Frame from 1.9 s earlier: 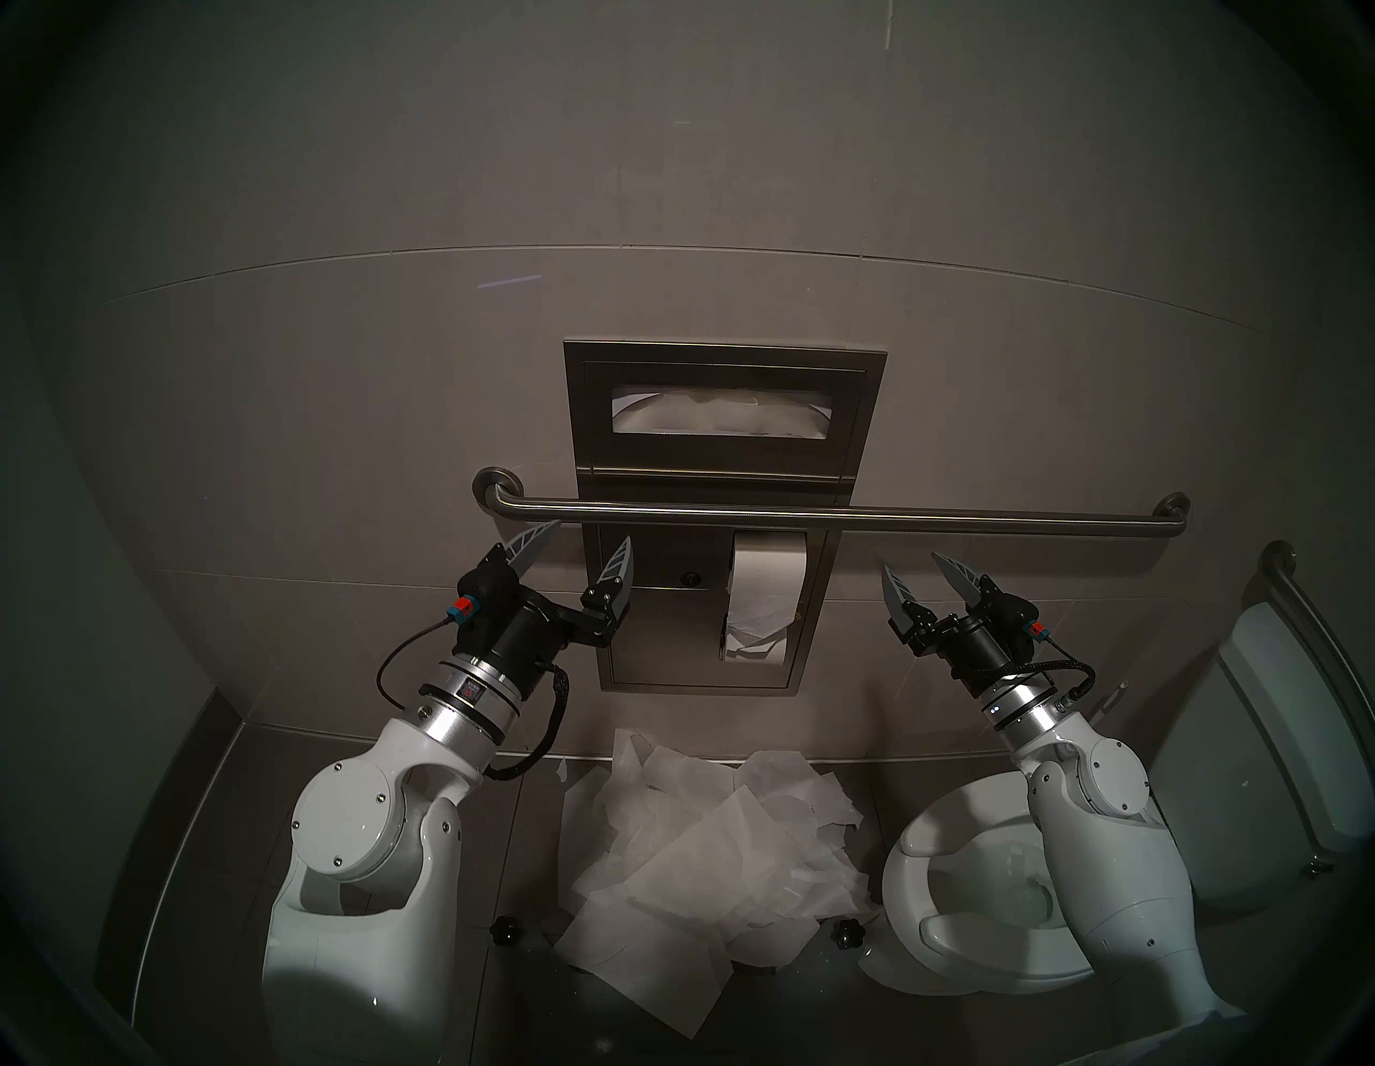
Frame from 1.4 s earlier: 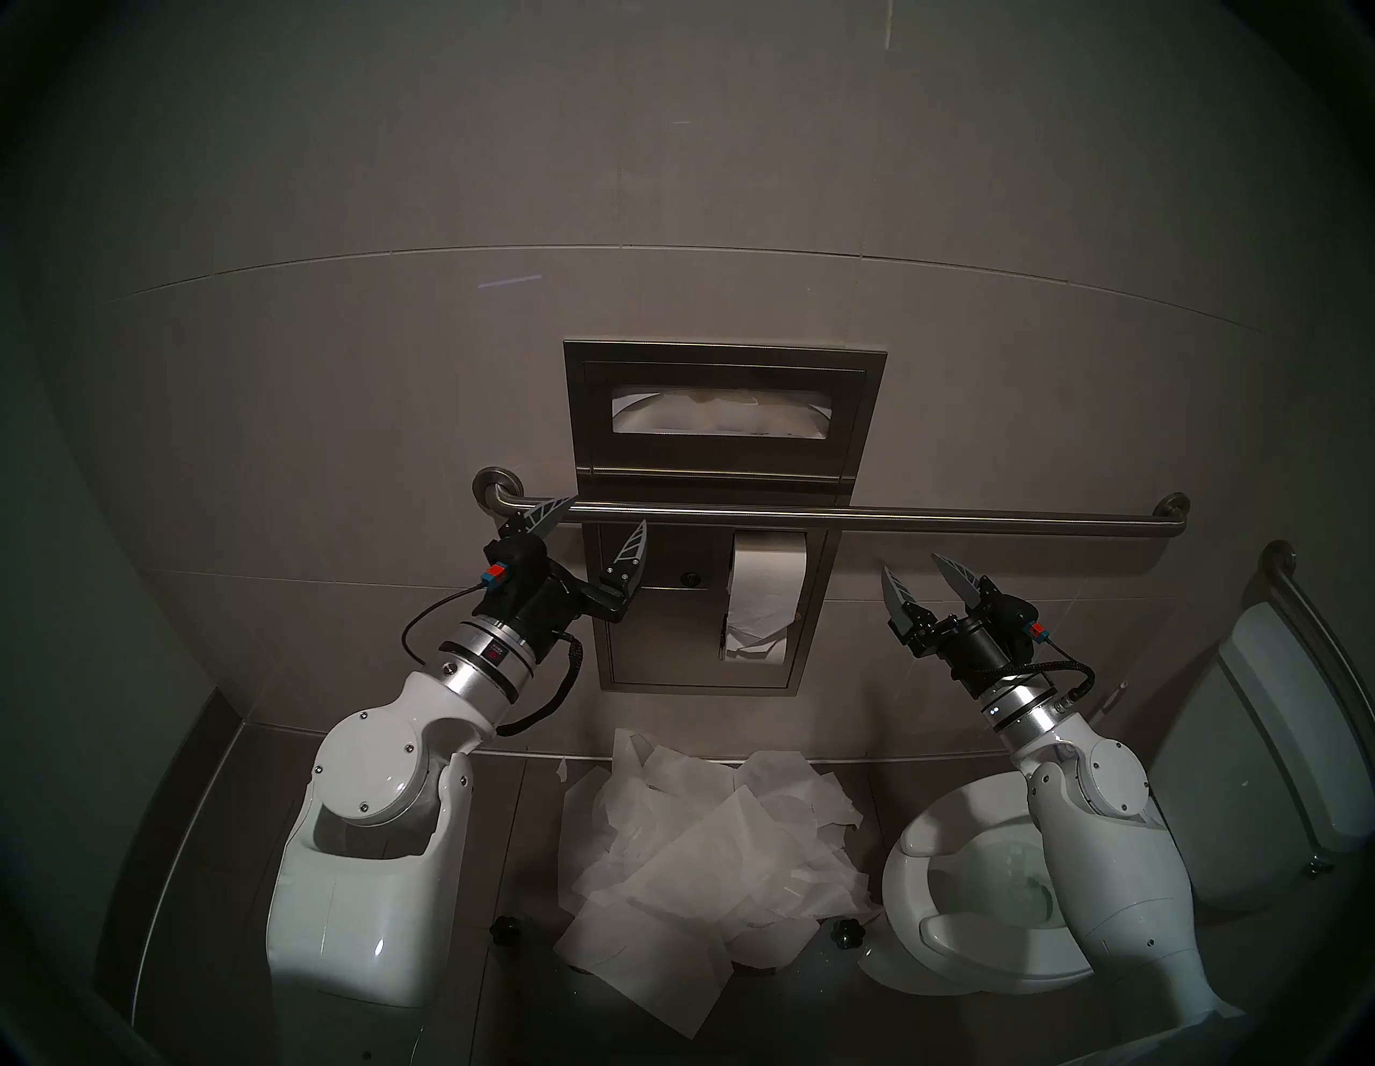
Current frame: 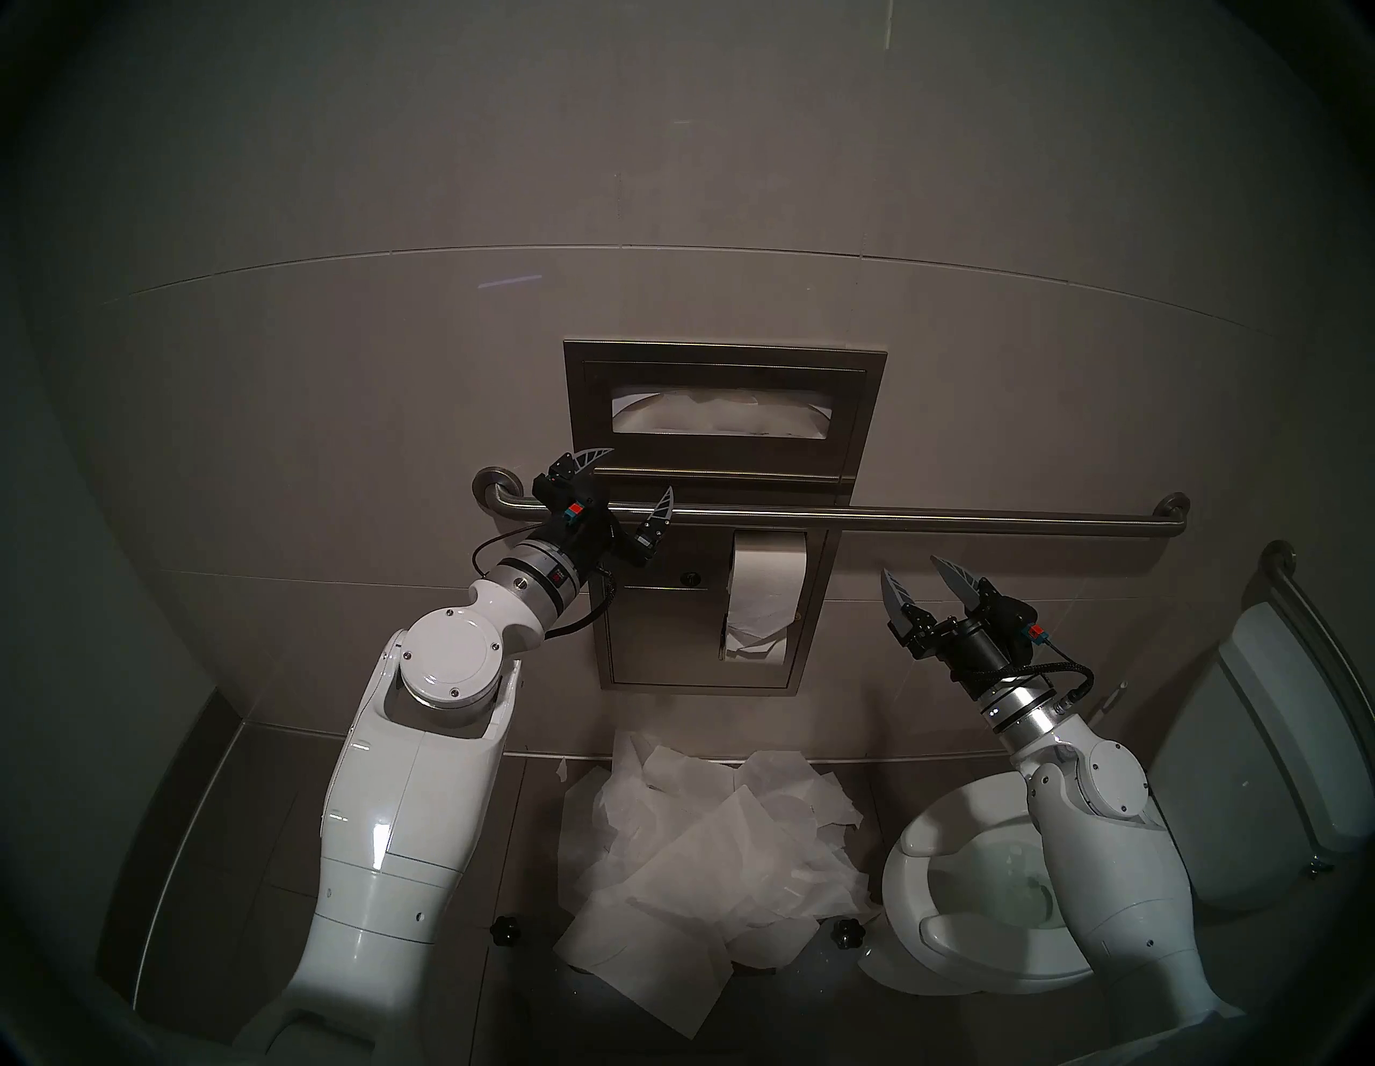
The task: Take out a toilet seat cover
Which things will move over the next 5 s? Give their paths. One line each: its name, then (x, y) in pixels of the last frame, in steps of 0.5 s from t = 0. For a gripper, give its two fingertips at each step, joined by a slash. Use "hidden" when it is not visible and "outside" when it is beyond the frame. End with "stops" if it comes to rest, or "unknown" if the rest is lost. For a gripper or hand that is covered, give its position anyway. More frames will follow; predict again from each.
robot's left gripper: (595, 467)/(652, 506) (595, 444)/(647, 488) (588, 444)/(636, 487) (599, 422)/(647, 463) (613, 405)/(661, 443) (613, 405)/(659, 442) (617, 399)/(662, 436) (631, 414)/(672, 451) (638, 402)/(676, 441) (657, 421)/(658, 422) (663, 412)/(664, 413)

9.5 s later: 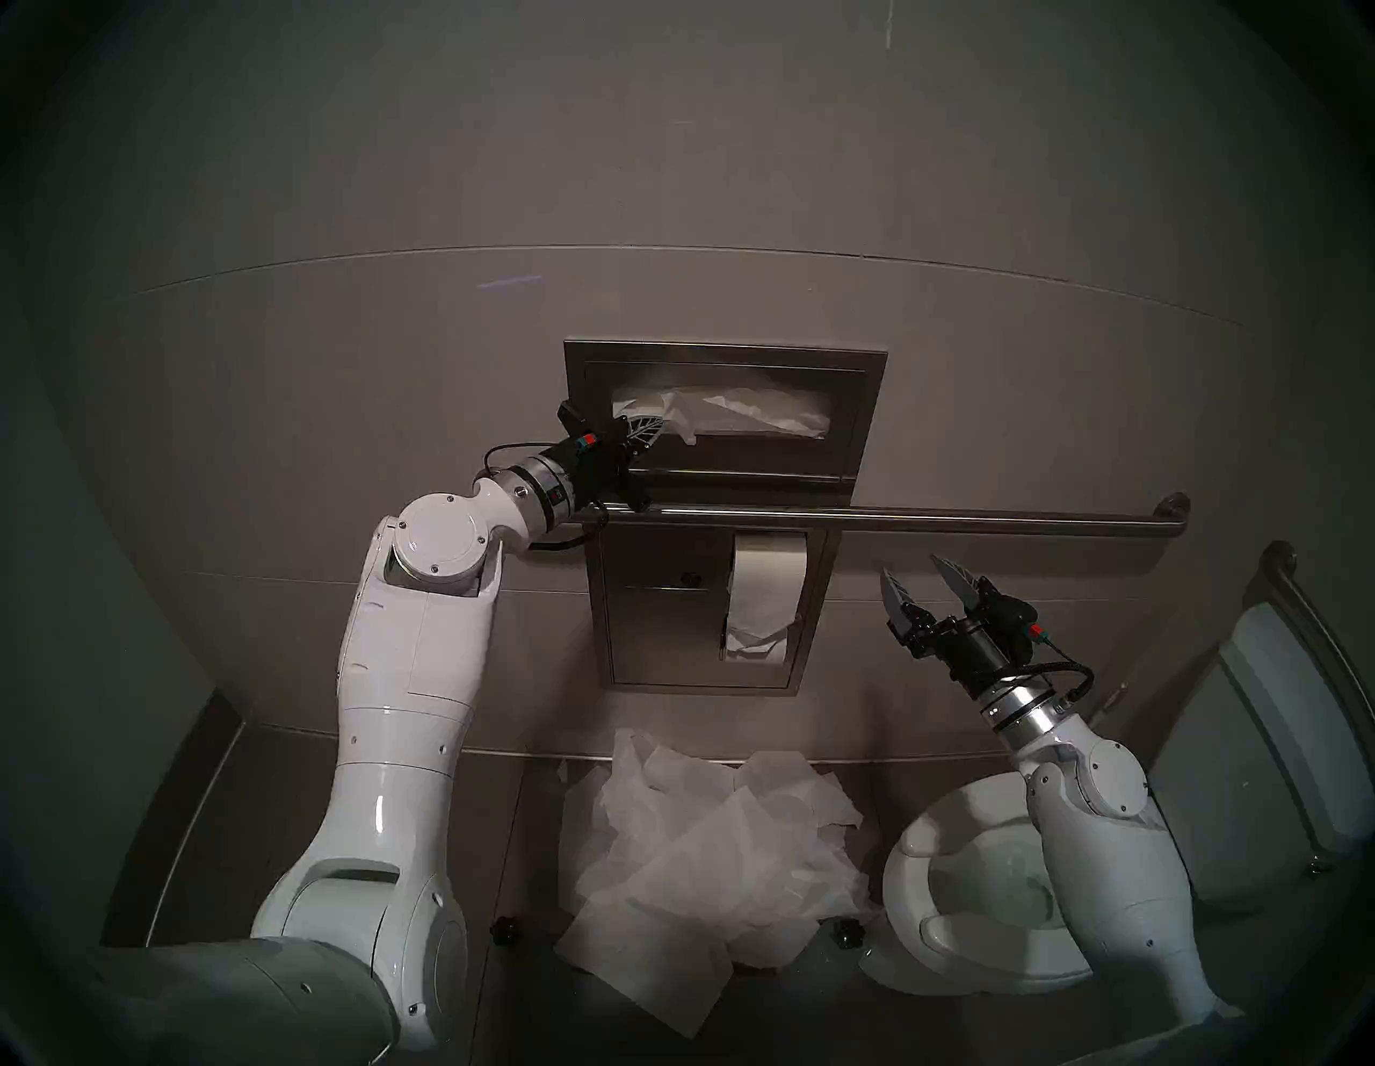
robot's right gripper: (950, 581)/(905, 596) (928, 587)/(884, 601) (869, 559)/(827, 570) (852, 525)/(809, 542) (854, 491)/(809, 525) (851, 467)/(806, 507) (813, 460)/(769, 503) (813, 449)/(768, 491) (820, 423)/(773, 467) (834, 418)/(785, 456) (831, 429)/(784, 464)

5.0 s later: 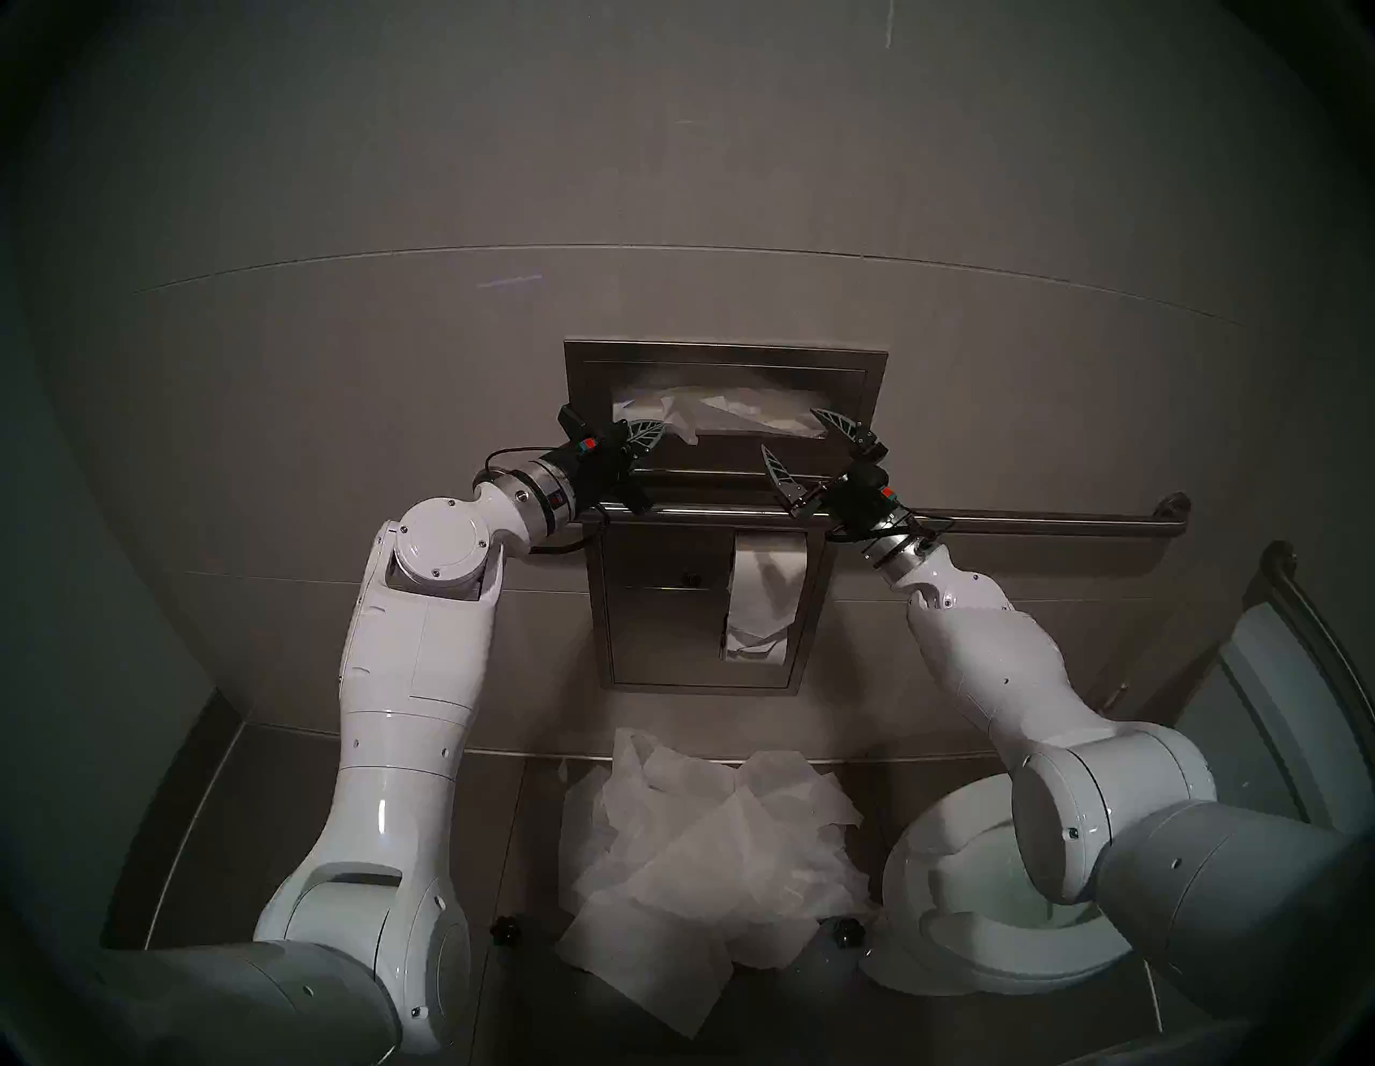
robot's right gripper: (831, 429)/(784, 464) (827, 414)/(788, 443) (849, 429)/(807, 455) (852, 436)/(807, 463) (828, 465)/(786, 493) (822, 466)/(780, 495) (822, 439)/(781, 469) (806, 438)/(793, 448) (799, 437)/(798, 438) (787, 435)/(786, 436) (780, 440)/(779, 441)

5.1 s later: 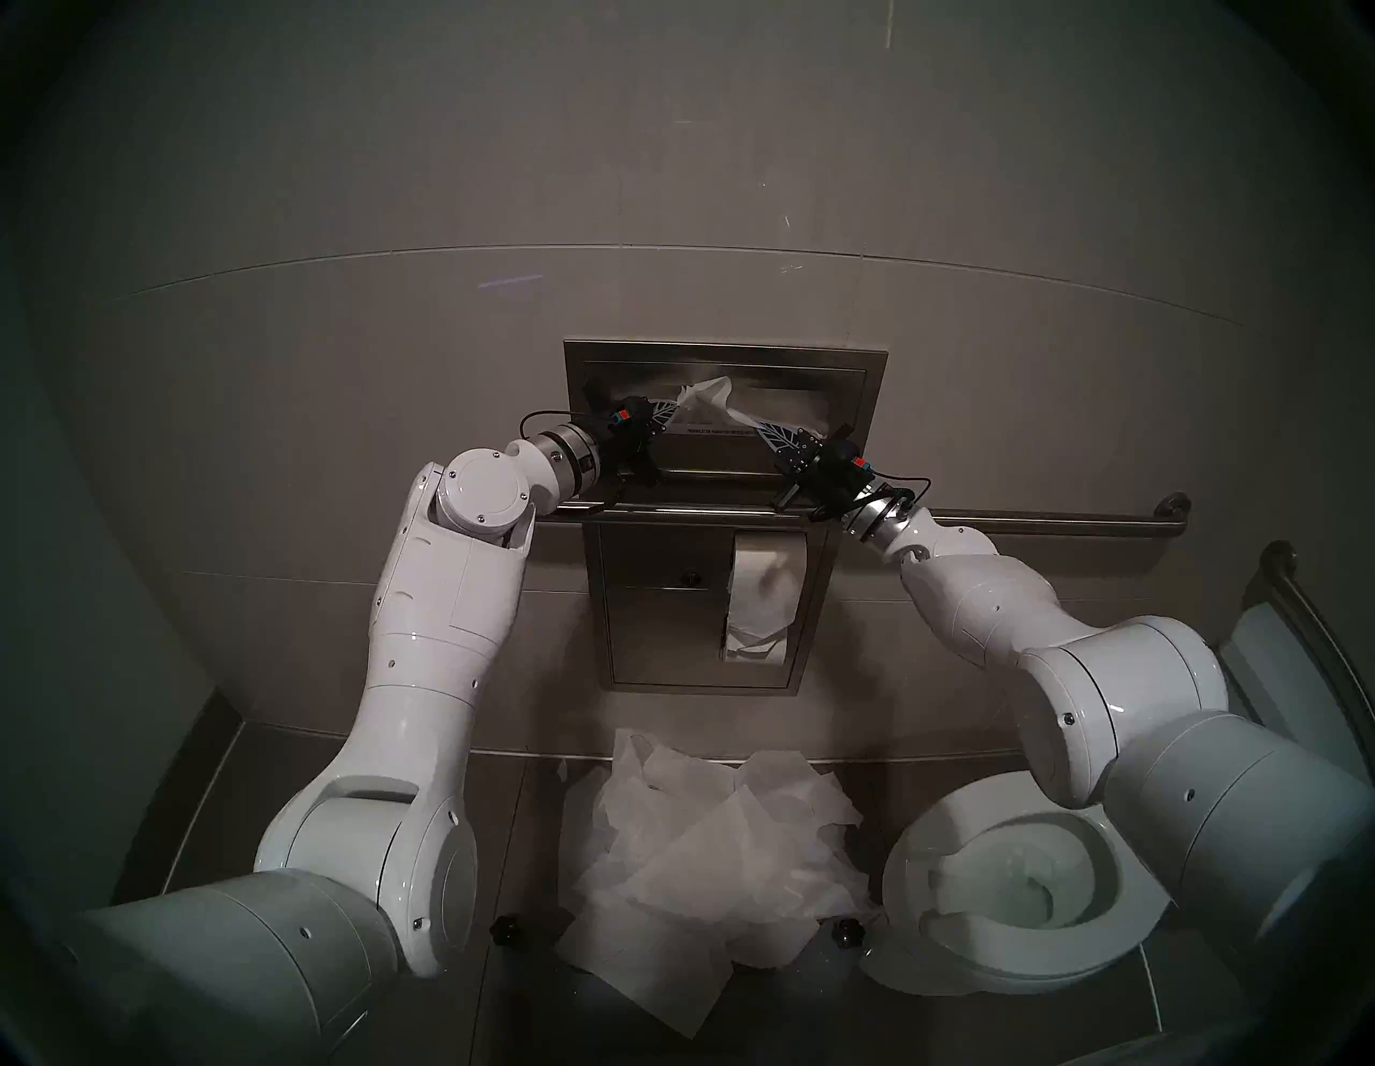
white paper toilet seat cover: (713, 408) (714, 398) (717, 383) (723, 363) (731, 336) (740, 309) (748, 286) (751, 275) (753, 267) (758, 258) (775, 244)
robot's left gripper: (658, 411)/(659, 413) (676, 370)/(677, 372) (707, 313)/(708, 315) (713, 273)/(714, 275) (709, 211)/(711, 214) (707, 160)/(708, 163) (701, 151)/(702, 154) (693, 133)/(694, 136) (691, 111)/(692, 114) (688, 97)/(689, 100) (703, 53)/(704, 56)
robot's right gripper: (779, 438)/(778, 439) (769, 399)/(768, 400) (759, 353)/(758, 355) (760, 307)/(758, 308) (781, 232)/(779, 234) (818, 175)/(817, 177) (838, 158)/(837, 160) (851, 154)/(850, 155) (855, 148)/(854, 149) (855, 118)/(853, 119) (854, 69)/(853, 71)

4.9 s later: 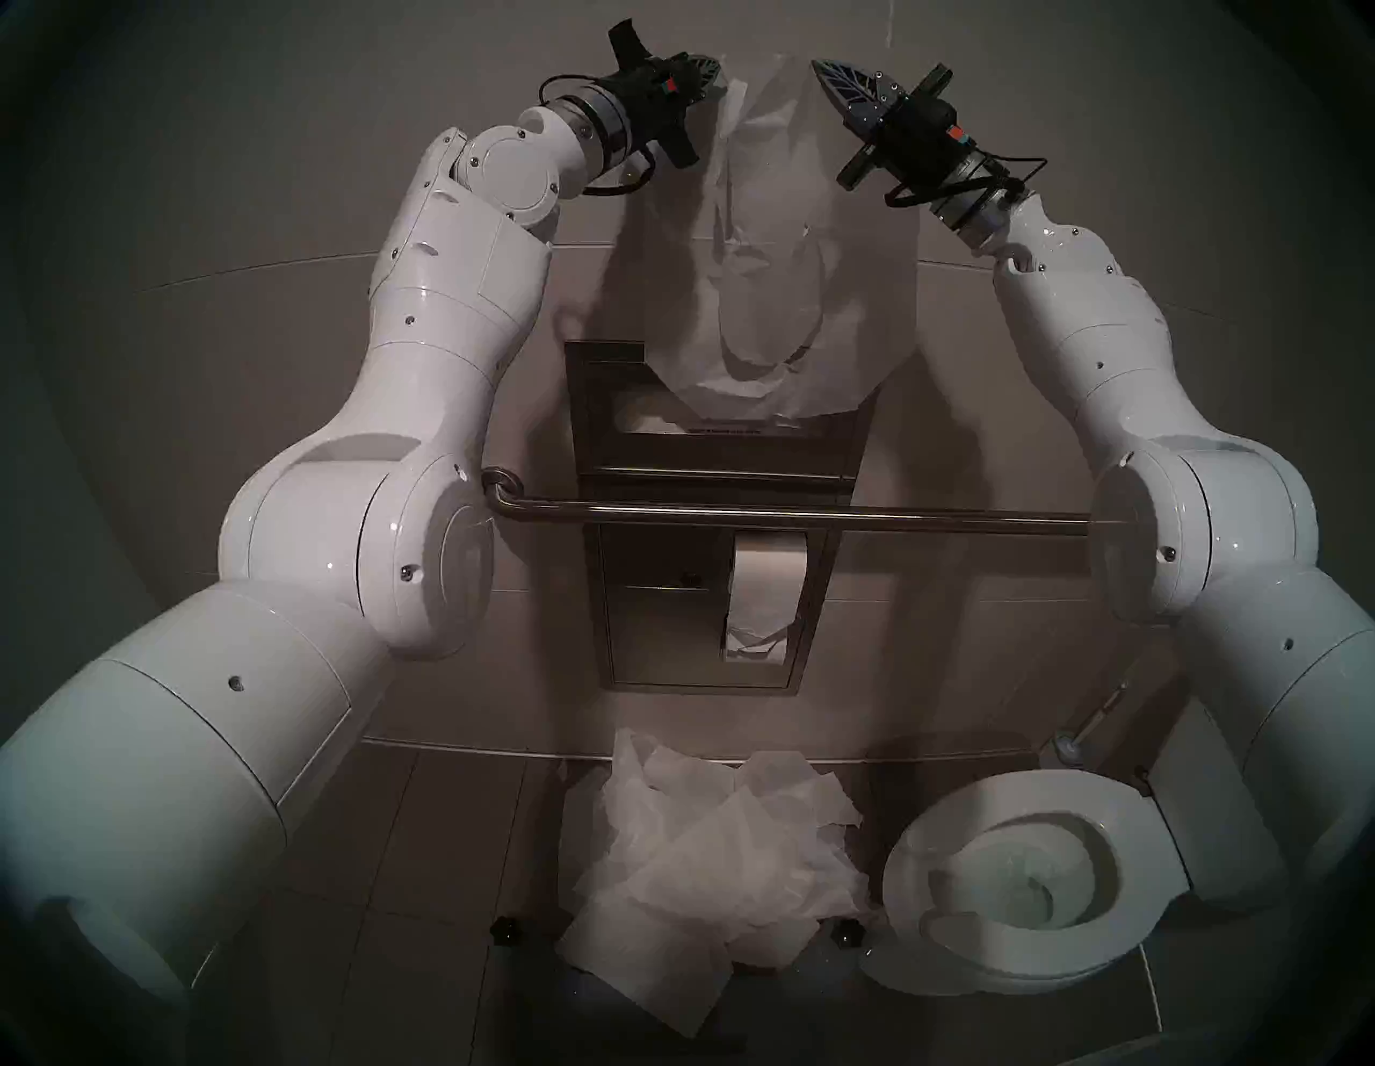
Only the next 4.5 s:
white paper toilet seat cover: (773, 249) (780, 224) (786, 191) (801, 222) (812, 299) (807, 352) (823, 389) (829, 397) stops
robot's left gripper: (697, 62)/(698, 65) (724, 18)/(726, 20) outside (743, 24)/(745, 27) (767, 149)/(769, 152) (768, 193)/(769, 196) (763, 231)/(765, 234) (755, 234)/(757, 237) (717, 238)/(719, 241) (714, 238)/(715, 241)
robot's right gripper: (854, 78)/(852, 79) (861, 39)/(860, 40) outside/(887, 1) (914, 25)/(913, 27) (914, 134)/(912, 136) (908, 222)/(907, 224) (926, 244)/(925, 246) (932, 245)/(930, 247) (945, 257)/(943, 259) (955, 261)/(953, 263)

